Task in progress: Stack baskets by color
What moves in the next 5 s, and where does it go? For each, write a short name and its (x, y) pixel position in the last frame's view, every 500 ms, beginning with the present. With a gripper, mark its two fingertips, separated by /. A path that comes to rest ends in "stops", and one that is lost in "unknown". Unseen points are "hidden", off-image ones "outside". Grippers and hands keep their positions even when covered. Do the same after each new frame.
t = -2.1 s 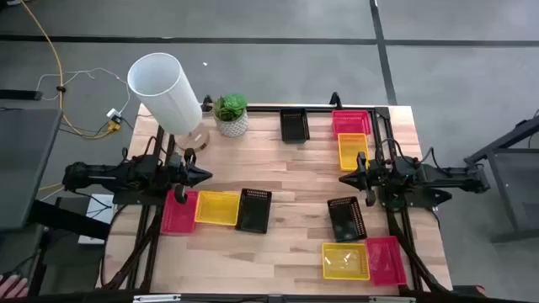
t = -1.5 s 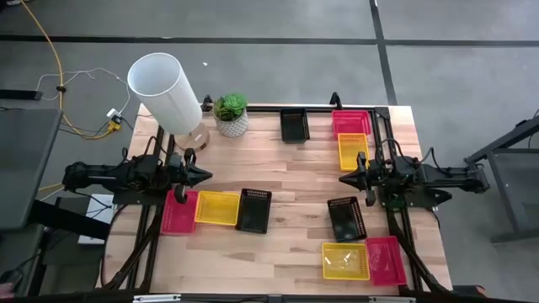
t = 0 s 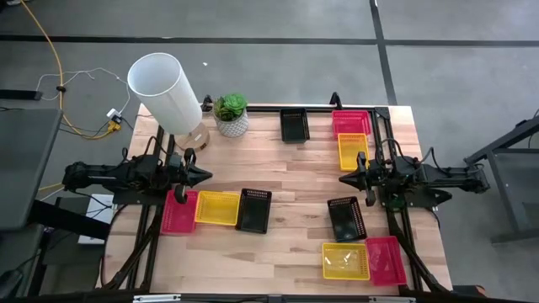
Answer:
robot's left gripper: (212, 176)/(212, 176) (212, 176)/(212, 176) (212, 176)/(212, 176) (206, 160)/(206, 160) (233, 175)/(233, 175) (219, 196)/(219, 197) (222, 189)/(221, 196) (223, 193)/(222, 203) (232, 171)/(230, 182) (222, 155)/(221, 165) (218, 152)/(216, 162)
robot's right gripper: (339, 180)/(339, 180) (339, 180)/(339, 180) (339, 180)/(339, 180) (339, 180)/(339, 180) (339, 180)/(339, 180) (339, 180)/(339, 180) (339, 180)/(339, 180) (339, 180)/(339, 180) (341, 172)/(341, 172) (362, 141)/(362, 141) (330, 149)/(332, 148)

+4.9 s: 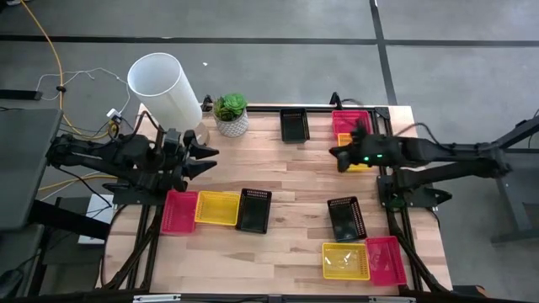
yellow basket: (354, 151) (354, 151) (354, 151) (351, 150) (345, 147) (314, 148) (280, 167) (271, 172) (269, 171) (269, 170) (265, 168)
robot's left gripper: (218, 152)/(217, 162) (218, 152)/(216, 162) (218, 151)/(216, 161) (218, 151)/(216, 161) (218, 150)/(216, 160) (224, 153)/(224, 163) (246, 171)/(249, 175) (246, 171)/(252, 173) (247, 170)/(254, 172) (252, 168)/(252, 169) (249, 160)/(249, 160)
robot's right gripper: (329, 151)/(330, 150) (330, 152)/(333, 151) (339, 155)/(346, 154) (333, 163)/(346, 160) (339, 168)/(343, 167) (313, 167)/(313, 167) (290, 181)/(290, 181) (282, 187)/(282, 187) (281, 185)/(281, 185) (280, 187)/(280, 187) (280, 184)/(284, 170)

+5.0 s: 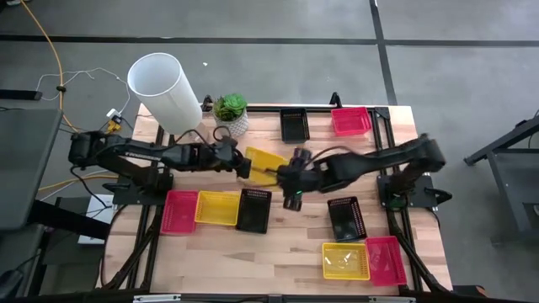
yellow basket: (265, 168) (237, 163) (216, 193) (216, 201) (216, 209) stops
robot's left gripper: (249, 160)/(249, 160) (222, 151)/(222, 151) (199, 186)/(199, 186) (195, 199)/(195, 199) (197, 205)/(197, 205) (196, 207)/(196, 207) (194, 206)/(199, 207) (209, 164)/(214, 169) (210, 144)/(209, 154) (219, 153)/(217, 163) (218, 150)/(217, 159)
robot's right gripper: (280, 184)/(284, 170) (318, 151)/(328, 138) (323, 159)/(334, 148) (319, 159)/(330, 149) (319, 159)/(330, 149) (319, 159)/(330, 148) (319, 158)/(330, 148) (316, 164)/(326, 152) (314, 184)/(320, 174) (311, 214)/(312, 201) (334, 253)/(332, 237)

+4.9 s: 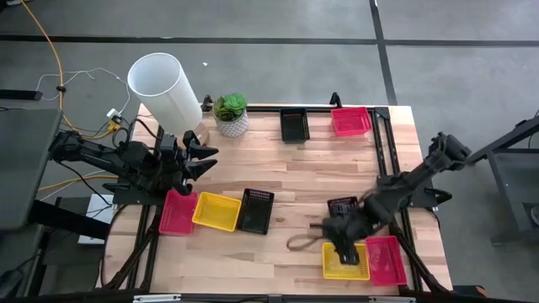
yellow basket: (216, 211) (216, 211) (216, 211) (216, 211) (216, 211) (216, 211) (225, 213) (234, 215) stops
yellow basket: (216, 212) (216, 212) (216, 212) (216, 212) (216, 212) (216, 212) (225, 214) (234, 216) stops
yellow basket: (345, 261) (345, 261) (343, 259) (303, 236) (242, 205) (223, 210) (226, 211) (234, 215) stops
black basket: (255, 211) (255, 211) (255, 211) (255, 211) (255, 211) (255, 211) (262, 213) (271, 213) stops
robot's left gripper: (218, 151)/(217, 160) (218, 150)/(217, 159) (218, 149)/(217, 158) (211, 142)/(210, 152) (189, 133)/(185, 143) (188, 131)/(183, 141) (188, 131)/(184, 141) (188, 131)/(184, 141) (188, 130)/(184, 139) (190, 131)/(186, 141) (195, 135)/(193, 145)
robot's right gripper: (335, 251)/(334, 236) (330, 253)/(327, 238) (328, 247)/(328, 245) (293, 214)/(293, 214) (241, 184)/(241, 184) (219, 190)/(219, 190) (222, 192)/(222, 192) (226, 197)/(226, 197) (226, 202)/(226, 193) (267, 200)/(266, 189) (296, 189)/(300, 179)

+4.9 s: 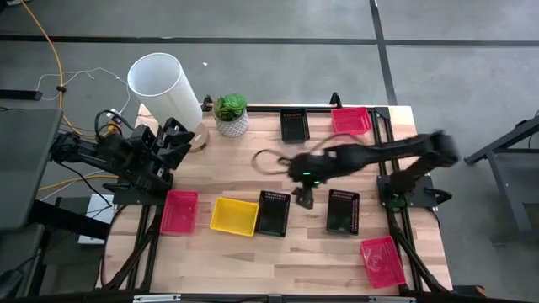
pink basket: (179, 212) (179, 212) (179, 212) (179, 212) (179, 212) (180, 211) (181, 208) (187, 204) (209, 193) (231, 182) (263, 165)
robot's left gripper: (194, 134)/(191, 144) (209, 147)/(207, 156) (218, 156)/(217, 165) (223, 170)/(223, 177) (197, 206)/(202, 211) (189, 210)/(196, 213) (189, 213)/(197, 216) (194, 214)/(195, 214) (192, 193)/(192, 193) (223, 188)/(223, 188) (257, 178)/(257, 178)
robot's right gripper: (292, 194)/(294, 183) (307, 162)/(309, 154) (310, 160)/(311, 150) (310, 163)/(311, 153) (309, 165)/(311, 155) (309, 166)/(311, 156) (309, 166)/(311, 156) (309, 166)/(311, 157) (313, 163)/(315, 154) (316, 176)/(318, 167) (290, 173)/(295, 172)

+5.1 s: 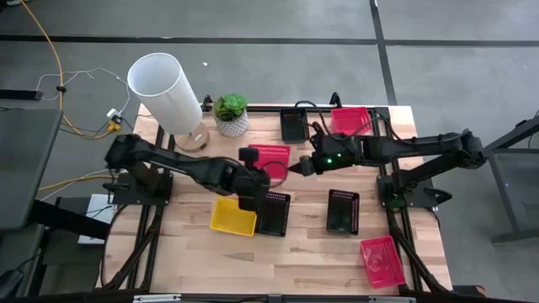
pink basket: (269, 162) (276, 162) (292, 159) (307, 157) (326, 157) (351, 196) (375, 228) (380, 249) (386, 270) (383, 271) (380, 271)
robot's left gripper: (261, 175)/(261, 175) (270, 176)/(270, 176) (274, 179)/(273, 180) (282, 179)/(281, 187) (267, 162)/(266, 173) (235, 158)/(234, 165) stops
robot's right gripper: (288, 169)/(294, 168) (290, 161)/(298, 162) (291, 162)/(295, 163) (301, 159)/(301, 159) (336, 144)/(336, 144) (349, 179)/(349, 179) (367, 210)/(367, 210) (372, 235)/(372, 235) (371, 247)/(371, 247) (368, 251)/(368, 251) (369, 252)/(365, 242)

